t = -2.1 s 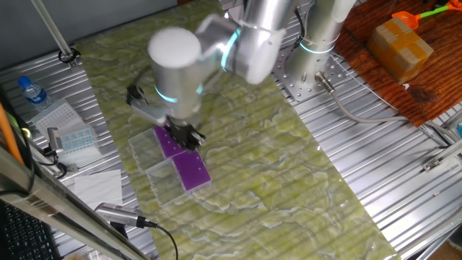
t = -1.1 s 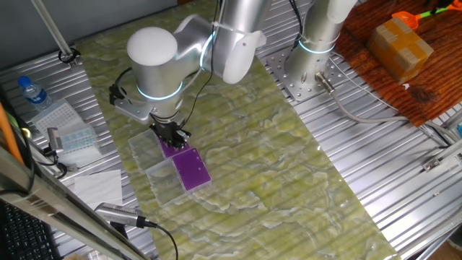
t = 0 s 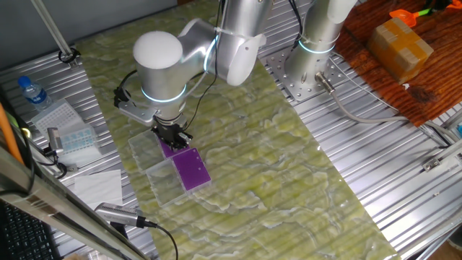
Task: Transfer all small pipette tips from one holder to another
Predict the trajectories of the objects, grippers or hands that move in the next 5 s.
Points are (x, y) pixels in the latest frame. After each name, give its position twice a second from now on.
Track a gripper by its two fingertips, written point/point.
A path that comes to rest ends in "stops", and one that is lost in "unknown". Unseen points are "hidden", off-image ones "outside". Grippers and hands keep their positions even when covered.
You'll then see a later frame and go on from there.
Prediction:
small clear pipette tip: (172, 148) (171, 145) (182, 158) (194, 172) (197, 176) stops
orange and green toy shovel: (424, 12) (421, 10) (420, 9) (420, 7) (421, 4) (422, 2) (422, 2) (426, 6) (432, 12) (435, 18) (438, 22)
gripper: (178, 151)/(172, 148) (174, 143)/(173, 143) (183, 156)/(183, 155) (197, 172)/(196, 172) (197, 175)/(197, 174) (198, 176)/(198, 175) (199, 177)/(198, 176) (199, 177)/(198, 176) (189, 163)/(183, 160) (174, 139)/(169, 137) (171, 141)/(165, 139)

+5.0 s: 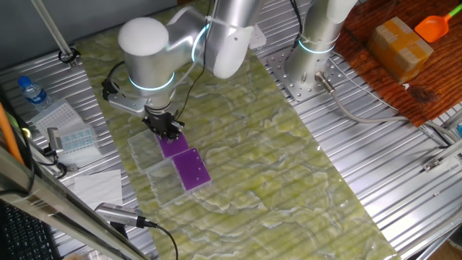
small clear pipette tip: (165, 142) (165, 142) (166, 142) (167, 143) (169, 145) (174, 150) (181, 159) (188, 167) (190, 170) stops
orange and green toy shovel: (438, 22) (440, 26) (441, 28) (440, 28) (437, 27) (434, 26) (432, 24) (429, 23) stops
gripper: (171, 141)/(165, 139) (172, 144)/(167, 142) (172, 145)/(167, 143) (170, 143)/(169, 143) (168, 140)/(167, 139) (181, 156)/(181, 156) (190, 169)/(190, 169) stops

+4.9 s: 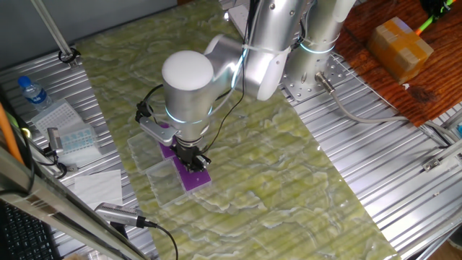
gripper: (192, 170)/(191, 170) (190, 167)/(188, 166) (182, 151)/(172, 147) (173, 135)/(167, 134) (170, 136)/(164, 134) stops

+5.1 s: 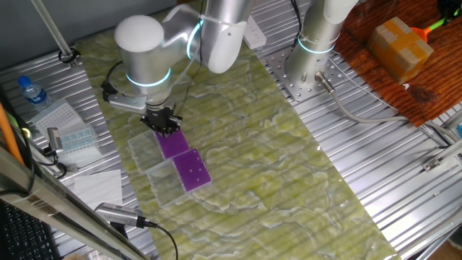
small clear pipette tip: (165, 134) (169, 134) (180, 145) (185, 155) (185, 158) stops
orange and green toy shovel: (430, 28) (430, 28) (430, 26) (430, 24) (430, 19) (430, 13) (430, 12) (430, 11) (430, 15) (430, 20) (430, 24)
blue toy block: hidden hidden hidden (412, 32) (411, 27) (406, 16) (402, 11) (398, 5) stops
gripper: (166, 136)/(166, 136) (172, 133)/(171, 133) (184, 146)/(183, 146) (187, 155)/(186, 155) (187, 158)/(186, 158) (187, 158)/(186, 158) (187, 158)/(186, 158) (187, 159)/(185, 159) (184, 149)/(175, 146) (170, 128)/(161, 127) (167, 130)/(161, 129)

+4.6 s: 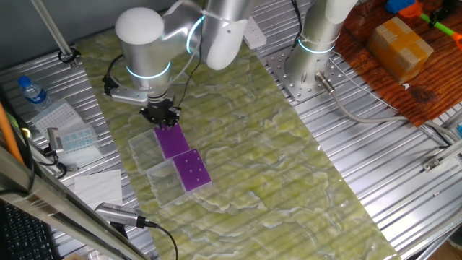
small clear pipette tip: (163, 129) (163, 129) (163, 129) (166, 135) (168, 141) (170, 147) (178, 159) (183, 169) (187, 175) stops
orange and green toy shovel: (430, 21) (430, 25) (430, 30) (430, 31) stops
gripper: (170, 128)/(161, 127) (167, 130)/(161, 129) (167, 130)/(161, 130) (163, 130)/(162, 130) (165, 128)/(164, 128) (171, 139)/(170, 139) (178, 156)/(177, 155) (184, 166)/(183, 166) (187, 173)/(186, 172) stops

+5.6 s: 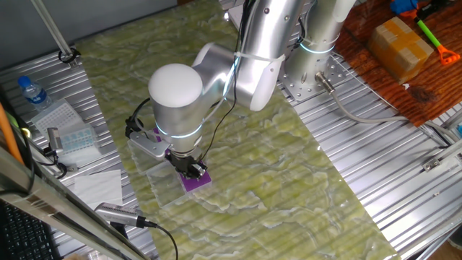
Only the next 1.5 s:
gripper: (188, 176)/(188, 176) (190, 177)/(186, 175) (195, 162)/(187, 157) (194, 133)/(194, 133)

